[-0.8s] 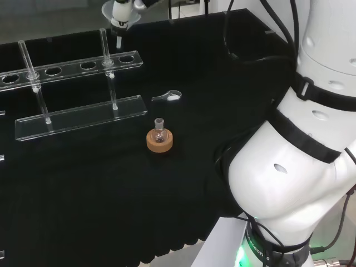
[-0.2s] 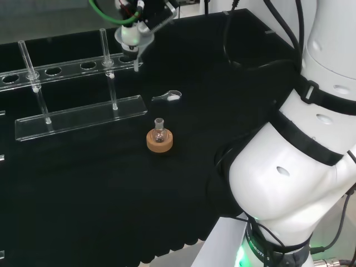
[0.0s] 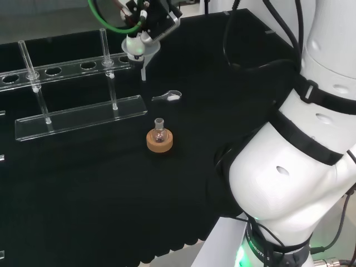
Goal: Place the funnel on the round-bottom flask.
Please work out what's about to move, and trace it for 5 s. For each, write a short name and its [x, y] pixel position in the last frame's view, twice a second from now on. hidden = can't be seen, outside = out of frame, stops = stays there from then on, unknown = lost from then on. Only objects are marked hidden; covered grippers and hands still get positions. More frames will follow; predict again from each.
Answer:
translucent plastic funnel: [141, 53] [151, 66] [157, 79] [158, 90] [158, 95] [157, 97] [157, 99] [157, 101] [157, 103] [158, 107] [158, 109]
robot's hand: [145, 49] [151, 58] [159, 75] [160, 86] [160, 92] [159, 94] [159, 97] [159, 99] [160, 101] [160, 104] [161, 105]

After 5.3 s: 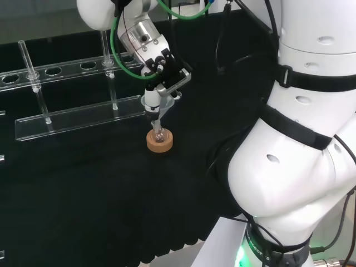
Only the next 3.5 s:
robot's hand: [160, 105] [160, 106] [156, 107] [153, 106] [153, 107] [150, 109] [142, 104] [139, 86]

